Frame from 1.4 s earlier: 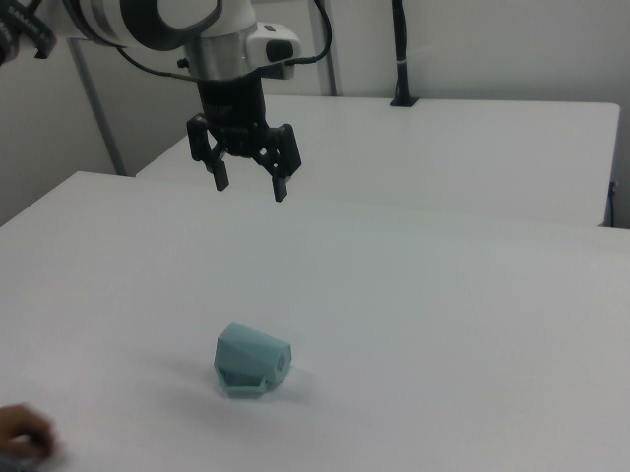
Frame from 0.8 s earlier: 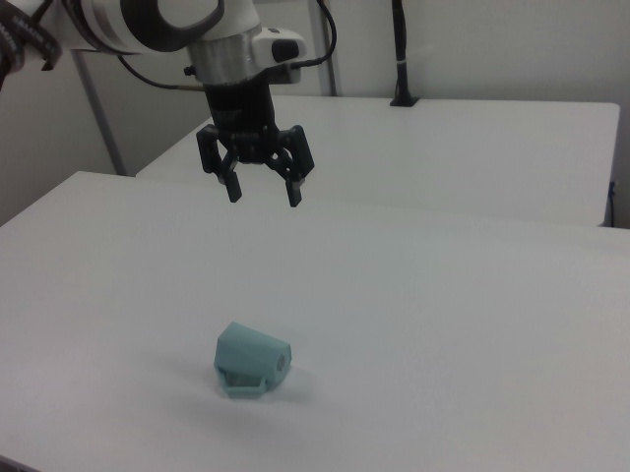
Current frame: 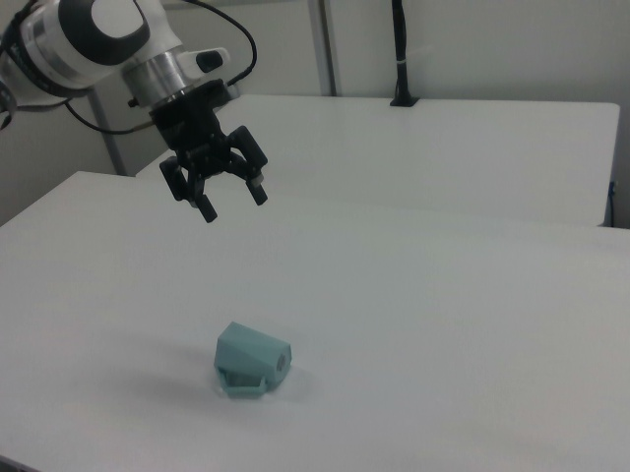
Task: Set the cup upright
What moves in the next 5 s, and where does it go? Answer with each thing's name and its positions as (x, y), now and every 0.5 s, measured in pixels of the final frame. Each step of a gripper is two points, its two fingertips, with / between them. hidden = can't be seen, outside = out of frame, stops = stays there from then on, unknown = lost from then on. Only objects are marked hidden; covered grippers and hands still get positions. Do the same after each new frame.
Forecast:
teal mug: (252, 358) (252, 358) (252, 358) (252, 358) (252, 358) (252, 358) (252, 357) (252, 357) (252, 355) (235, 334) (212, 306)
gripper: (260, 199)/(214, 216) (201, 231)/(172, 252) (202, 269)/(180, 293) (210, 284)/(198, 310) (222, 307)/(211, 334) (241, 323)/(233, 349) (249, 337)/(243, 358) (260, 344)/(257, 354) (263, 342)/(262, 346) (249, 324)/(247, 326) (233, 298)/(231, 299)

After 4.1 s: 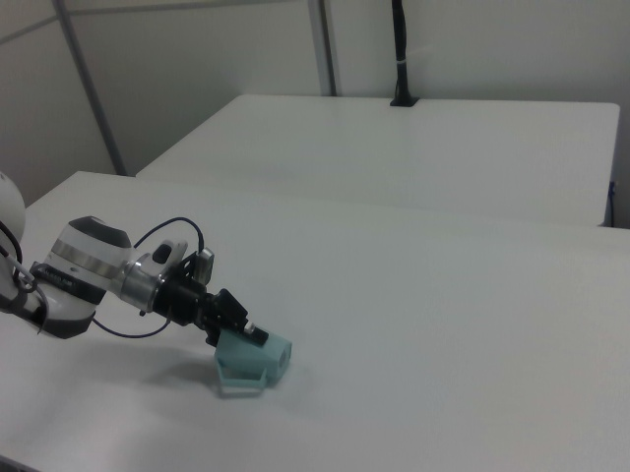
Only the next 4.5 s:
teal mug: (252, 355) (229, 327) (206, 299) (196, 276) (197, 256) (217, 267) (244, 292) (249, 301) stops
gripper: (263, 340)/(262, 344) (245, 316)/(243, 317) (229, 294)/(226, 295) (213, 267)/(210, 267) (215, 262)/(211, 260) (242, 275)/(239, 272) (269, 309)/(266, 307) (276, 316)/(266, 309) (287, 310)/(256, 287) (276, 215)/(239, 193)

